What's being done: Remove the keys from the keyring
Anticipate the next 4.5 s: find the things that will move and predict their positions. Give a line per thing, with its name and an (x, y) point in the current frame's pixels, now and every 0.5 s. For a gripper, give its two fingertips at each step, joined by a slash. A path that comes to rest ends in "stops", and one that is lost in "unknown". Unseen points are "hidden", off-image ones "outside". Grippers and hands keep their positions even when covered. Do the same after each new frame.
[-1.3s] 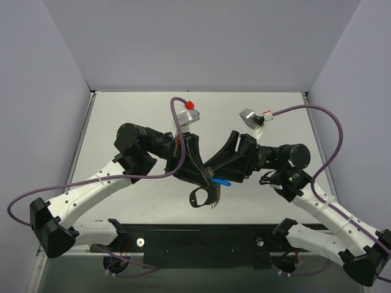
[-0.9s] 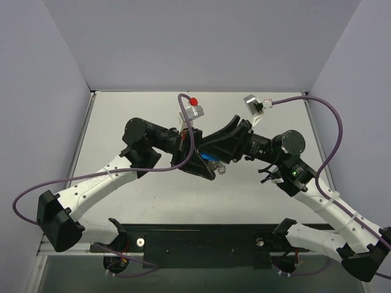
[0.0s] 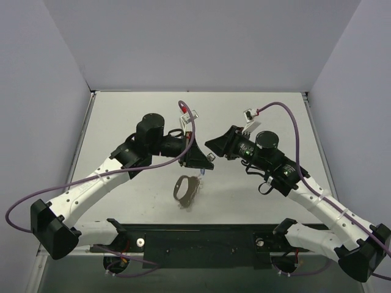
large metal keyring with small rings and blue tag: (188, 189) (186, 203) stops
small silver key: (210, 158) (201, 156) (184, 155) hidden hidden (156, 164) stops
robot's left gripper: (214, 166)/(214, 166) (203, 164)/(203, 164) (184, 162)/(184, 162) (166, 157)/(168, 157) (159, 143)/(177, 145) (144, 132)/(165, 135) (123, 153)/(144, 155) (116, 171)/(135, 173) (112, 174)/(132, 174) (110, 175)/(129, 173)
robot's right gripper: (206, 143)/(210, 143) (224, 151)/(229, 152) (238, 162)/(245, 164) (243, 170)/(251, 172) (243, 170)/(251, 173) (244, 169)/(255, 171) (263, 163)/(275, 168) (274, 170)/(288, 177) (272, 179)/(287, 186) (269, 179)/(285, 186)

